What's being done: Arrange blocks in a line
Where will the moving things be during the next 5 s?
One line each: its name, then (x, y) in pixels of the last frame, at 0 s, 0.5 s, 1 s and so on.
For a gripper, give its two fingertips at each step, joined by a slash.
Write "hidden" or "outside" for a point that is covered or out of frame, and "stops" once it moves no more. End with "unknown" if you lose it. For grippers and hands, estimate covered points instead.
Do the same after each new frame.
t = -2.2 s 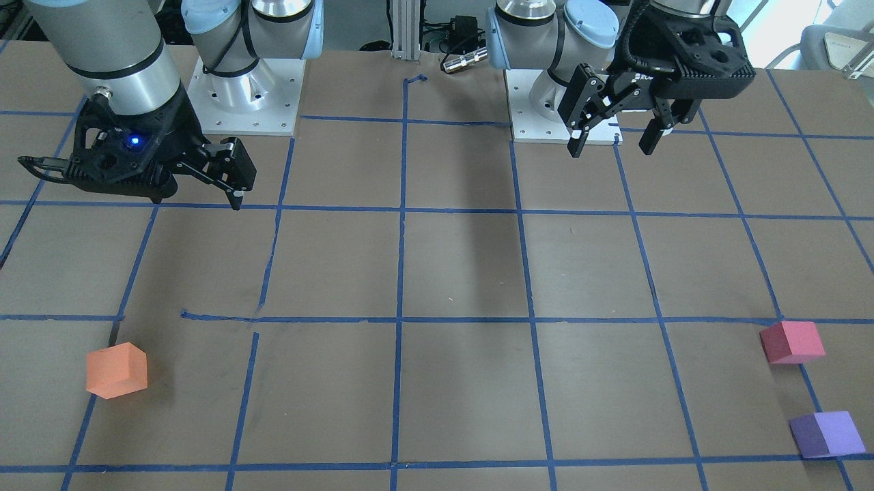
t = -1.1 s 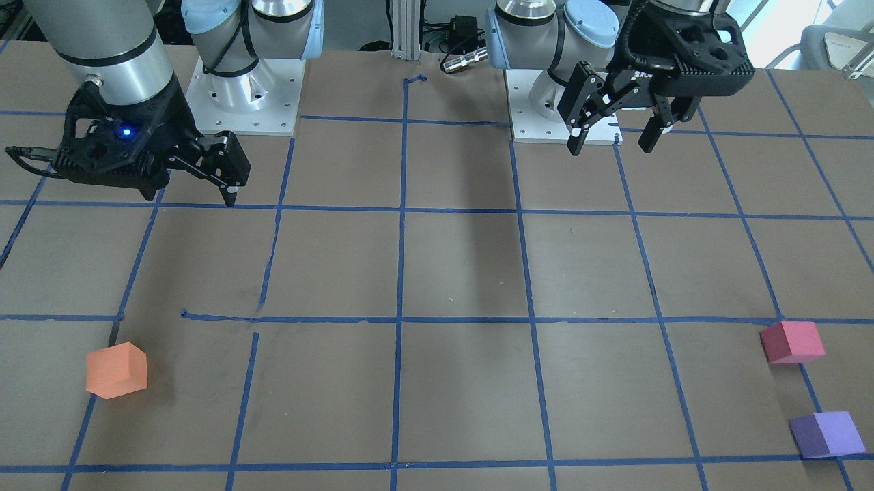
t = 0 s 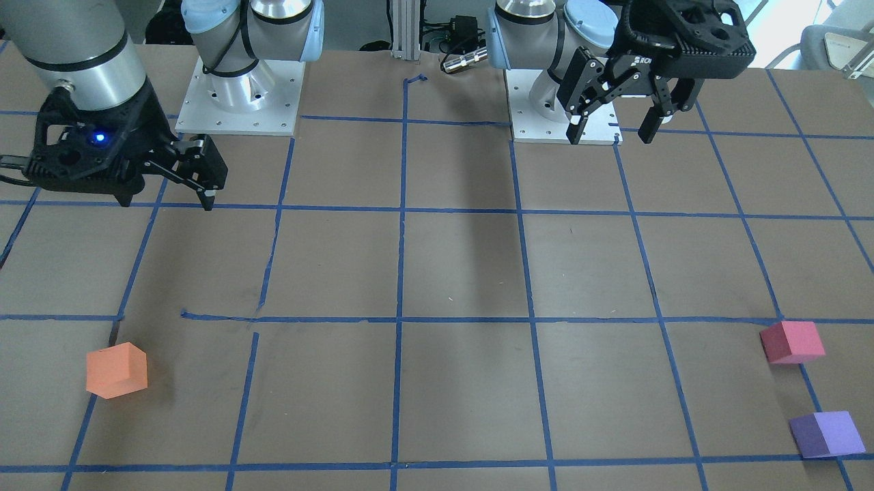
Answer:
orange block: (116, 370) (116, 370) (116, 370) (116, 370) (113, 371) (110, 372) (144, 364) (193, 355) (276, 357) (360, 360) (417, 360)
robot's left gripper: (640, 140)/(574, 141) (647, 145)/(583, 148) (653, 147)/(589, 151) stops
robot's right gripper: (207, 205)/(132, 201) (151, 244)/(79, 237) (136, 318)/(62, 326) (126, 363)/(57, 384) (136, 377)/(73, 398) (136, 375)/(78, 393) (130, 377)/(90, 386) (217, 364)/(179, 365) (350, 357)/(315, 356) (416, 365)/(383, 366) (439, 365)/(408, 367)

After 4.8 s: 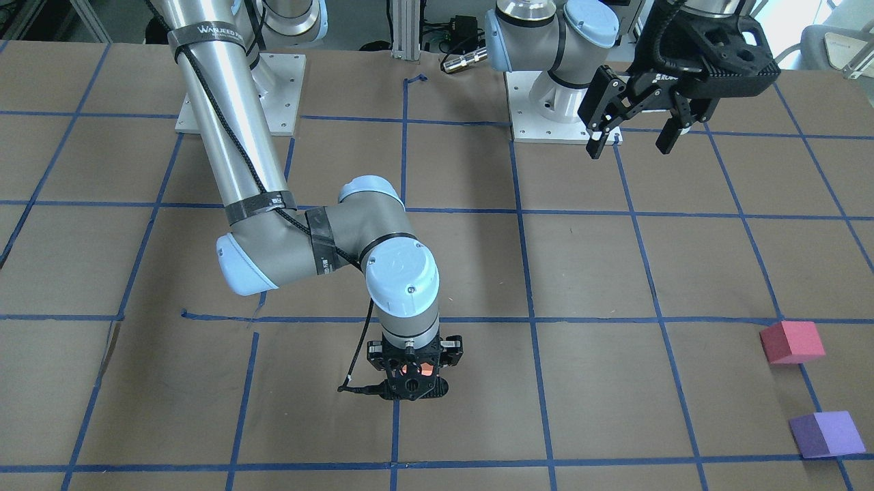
orange block: (414, 361) (423, 357) (426, 356) (426, 356) (426, 356) (426, 356) (426, 356) (426, 356) (427, 357) (439, 362) (463, 371)
robot's left gripper: (658, 151)/(594, 155) (658, 149)/(595, 153) (663, 170)/(602, 177) (649, 270)/(589, 274) (567, 331)/(511, 339) (491, 358)/(436, 365) (466, 366)/(413, 371) (454, 370)/(401, 373) (455, 372)/(401, 376) (456, 354)/(405, 360) (445, 355)/(409, 361)
robot's right gripper: (433, 366)/(401, 368) (446, 362)/(406, 364) (440, 340)/(383, 343) (337, 270)/(269, 273) (268, 242)/(195, 246) (237, 246)/(163, 247) (230, 246)/(156, 246) stops

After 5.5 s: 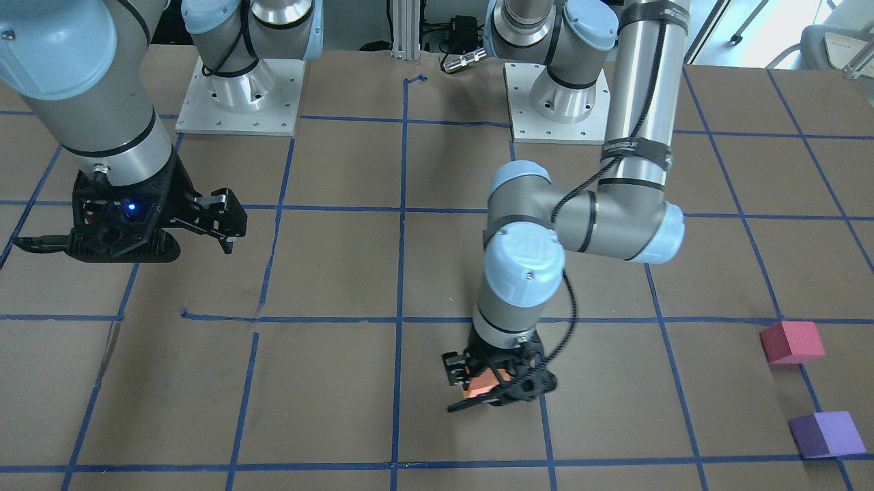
orange block: (486, 381) (605, 383) (722, 385) (813, 374) (832, 382) (836, 385) (828, 384) (819, 381) (812, 379) stops
robot's left gripper: (490, 372)/(458, 380) (620, 390)/(589, 400) (734, 383)/(703, 390) (822, 376)/(788, 376) (844, 384)/(812, 384) (845, 390)/(813, 390) (837, 388)/(807, 388) (831, 386)/(801, 386) (820, 383)/(790, 384) stops
robot's right gripper: (227, 246)/(153, 246) (232, 237)/(158, 238) (230, 242)/(155, 243) (227, 237)/(152, 237) (228, 214)/(151, 214) stops

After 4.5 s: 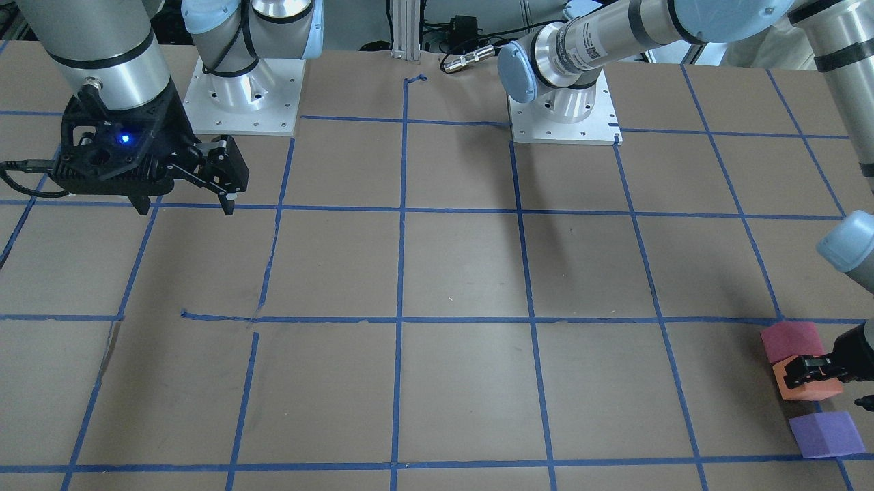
robot's left gripper: (816, 383)/(787, 383) (816, 385)/(787, 385) (814, 386)/(786, 386) (815, 386)/(786, 386) (816, 386)/(787, 386) (827, 389)/(787, 389) (834, 389)/(785, 389) (822, 390)/(775, 389) (842, 386)/(791, 384) outside/(827, 335) outside/(849, 214)

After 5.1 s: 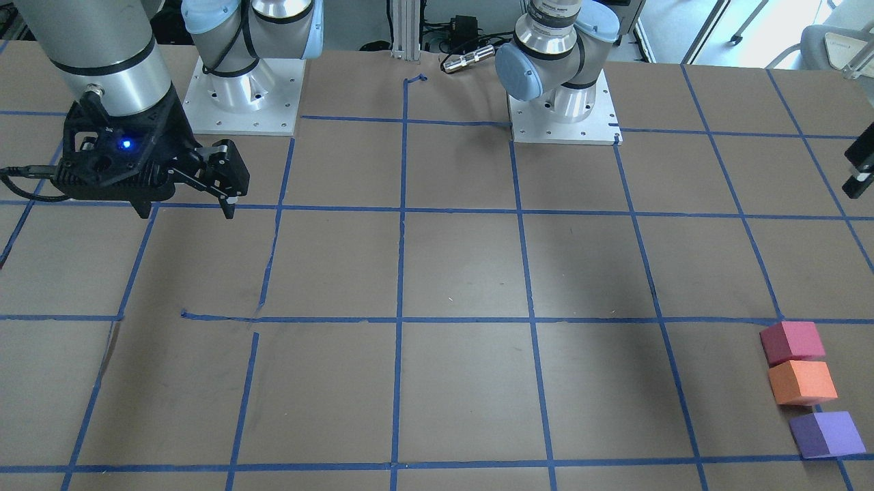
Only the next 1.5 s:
robot's left gripper: outside/(849, 197) (852, 176)/(786, 183) (670, 174)/(601, 184) (624, 170)/(556, 178)

